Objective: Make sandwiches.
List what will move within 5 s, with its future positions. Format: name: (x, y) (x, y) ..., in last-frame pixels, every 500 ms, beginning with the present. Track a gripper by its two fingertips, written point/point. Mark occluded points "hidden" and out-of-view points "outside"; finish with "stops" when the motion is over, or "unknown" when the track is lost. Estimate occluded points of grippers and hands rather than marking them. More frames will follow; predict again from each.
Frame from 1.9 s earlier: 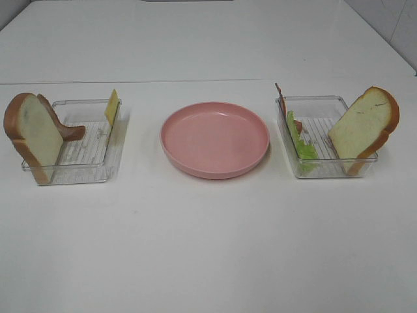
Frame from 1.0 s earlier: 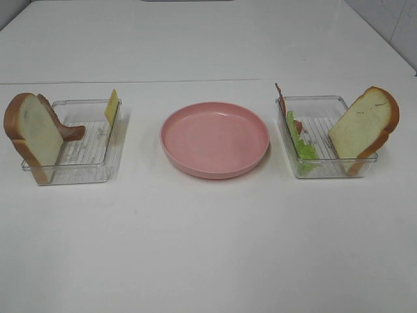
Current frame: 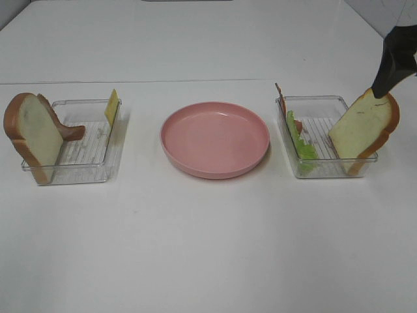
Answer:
white bread slice: (364, 130) (364, 130) (364, 130) (364, 130) (363, 131) (362, 131) (373, 107) (379, 78) (355, 23) (297, 58) (239, 94)
right gripper: (376, 97)/(416, 108) (358, 66)/(412, 73) (373, 88)/(416, 99) (351, 109)/(404, 123) (367, 118)/(377, 117) (367, 118)/(377, 117) (379, 93)/(388, 93) (389, 72)/(397, 72) outside outside outside

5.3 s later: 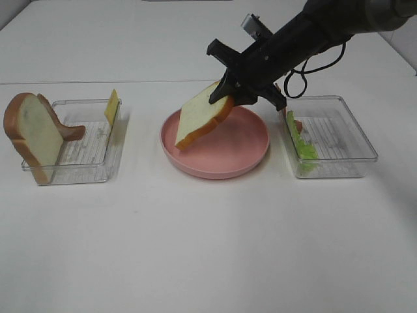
white bread slice: (205, 115) (208, 120) (212, 126) (215, 132) (222, 142) stops
right gripper: (211, 102)/(220, 106) (210, 101)/(230, 109) (210, 100)/(240, 112) (209, 98)/(250, 115) (229, 69)/(275, 79) (261, 71)/(311, 74) (270, 114)/(318, 111) (272, 130)/(315, 126) (280, 135)/(307, 132) (289, 135)/(300, 133) (293, 126)/(300, 124)

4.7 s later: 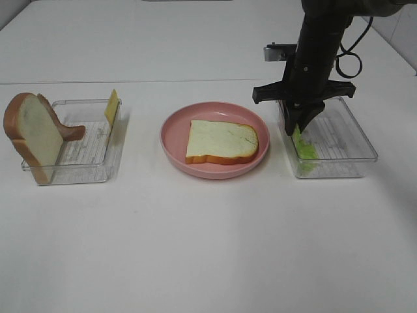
green lettuce leaf: (302, 145) (302, 131) (255, 83) (217, 101) (203, 118) (212, 125) (218, 130) (227, 138) stops
right gripper: (289, 135)/(300, 133) (295, 120)/(300, 117) (253, 71)/(259, 70) (216, 88)/(221, 88) (206, 109)/(212, 108) (222, 119)/(228, 119) (223, 119)/(238, 118) (216, 119)/(253, 127) (229, 105)/(270, 110) (259, 67)/(306, 62) (259, 84)/(303, 77)

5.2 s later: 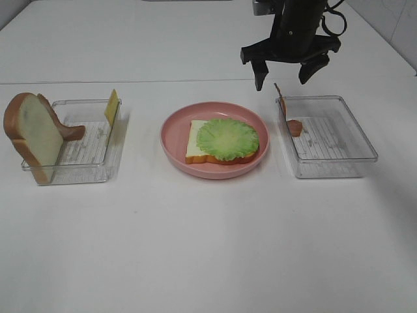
bacon strip: (287, 114) (287, 114) (287, 114) (287, 114) (286, 102) (267, 77) (211, 82) (189, 107) (203, 120) (214, 127) (220, 134)
right gripper: (259, 91)/(302, 83) (260, 96)/(300, 91) (261, 101)/(297, 98) (271, 102)/(289, 101) (280, 88)/(285, 88) (268, 59)/(272, 58) (214, 61)/(218, 61) (192, 88)/(196, 88) (208, 103)/(213, 103) (215, 107)/(235, 104) (204, 107)/(258, 100)

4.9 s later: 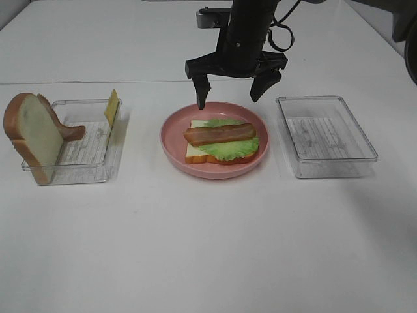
right gripper: (201, 109)/(254, 102) (227, 96)/(281, 90) (293, 78)/(349, 77) (340, 97)/(388, 96) (406, 128)/(414, 129) outside outside outside outside outside outside

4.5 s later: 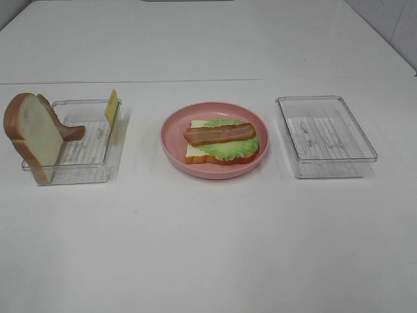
left gripper: outside outside outside outside outside (13, 58)/(0, 62) (50, 80)/(4, 84) (74, 104)/(22, 106) (71, 109)/(25, 111) (63, 110)/(37, 110) (56, 107)/(47, 107)

